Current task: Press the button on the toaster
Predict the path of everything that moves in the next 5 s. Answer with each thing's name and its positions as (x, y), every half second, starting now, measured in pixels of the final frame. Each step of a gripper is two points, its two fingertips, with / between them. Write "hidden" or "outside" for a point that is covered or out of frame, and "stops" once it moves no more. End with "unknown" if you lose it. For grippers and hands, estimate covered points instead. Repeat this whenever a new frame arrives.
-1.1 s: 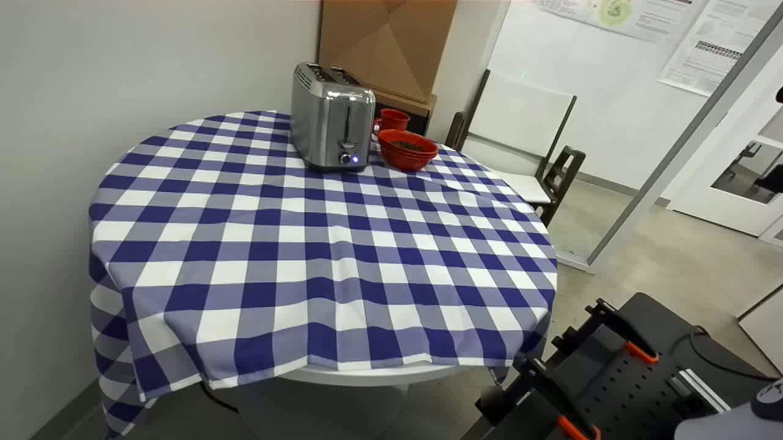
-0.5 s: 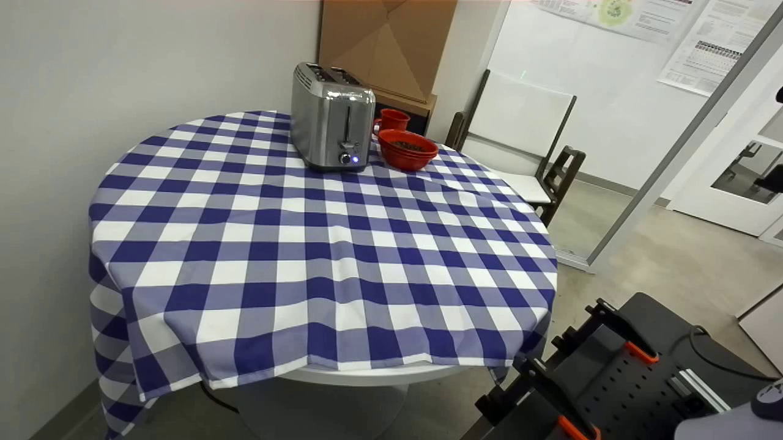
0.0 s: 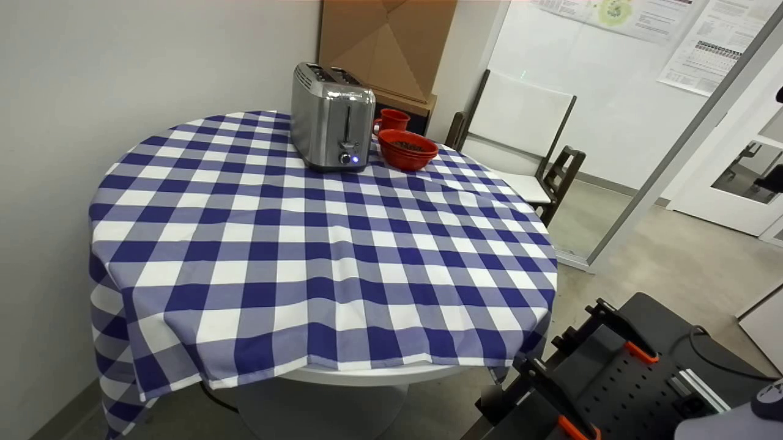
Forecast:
gripper: outside (576, 14)/(533, 9) (498, 75)/(461, 77) (448, 119)/(415, 126) (420, 140)/(388, 146) (405, 154)/(374, 162) (399, 160)/(368, 169) (393, 162)/(361, 170) (393, 161)/(361, 168) (389, 160)/(356, 164) (386, 162)/(353, 166)

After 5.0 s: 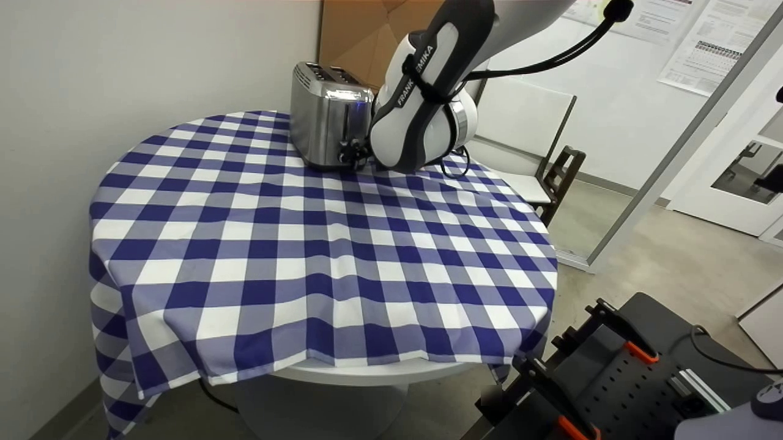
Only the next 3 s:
gripper: (386, 162)/(353, 166) (384, 162)/(351, 165) (384, 166)/(352, 172) (388, 156)/(355, 161) (385, 165)/(352, 170) (389, 169)/(357, 173) (441, 147)/(409, 148)

